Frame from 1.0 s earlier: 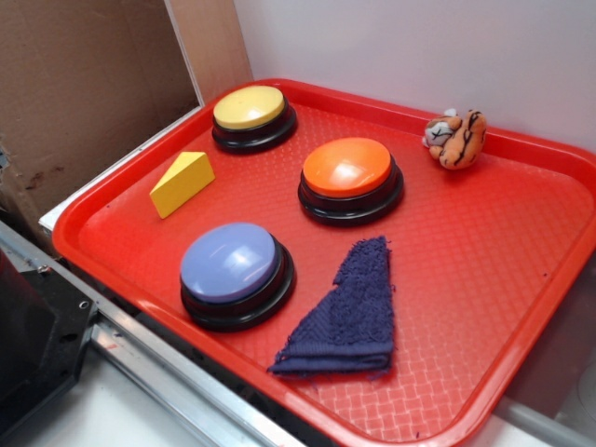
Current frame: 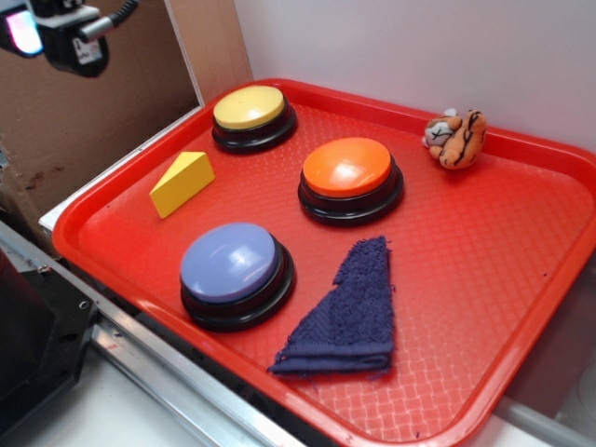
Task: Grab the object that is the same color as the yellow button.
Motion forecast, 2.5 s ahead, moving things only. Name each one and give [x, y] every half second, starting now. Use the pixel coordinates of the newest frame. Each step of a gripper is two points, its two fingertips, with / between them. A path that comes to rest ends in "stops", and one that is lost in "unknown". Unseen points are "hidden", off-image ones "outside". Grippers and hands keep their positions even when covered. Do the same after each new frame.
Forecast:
black robot gripper: [32, 55]/[88, 75] [105, 100]/[158, 126] [126, 121]/[176, 144] [150, 157]/[196, 183] [160, 181]/[205, 212] [166, 193]/[202, 218]

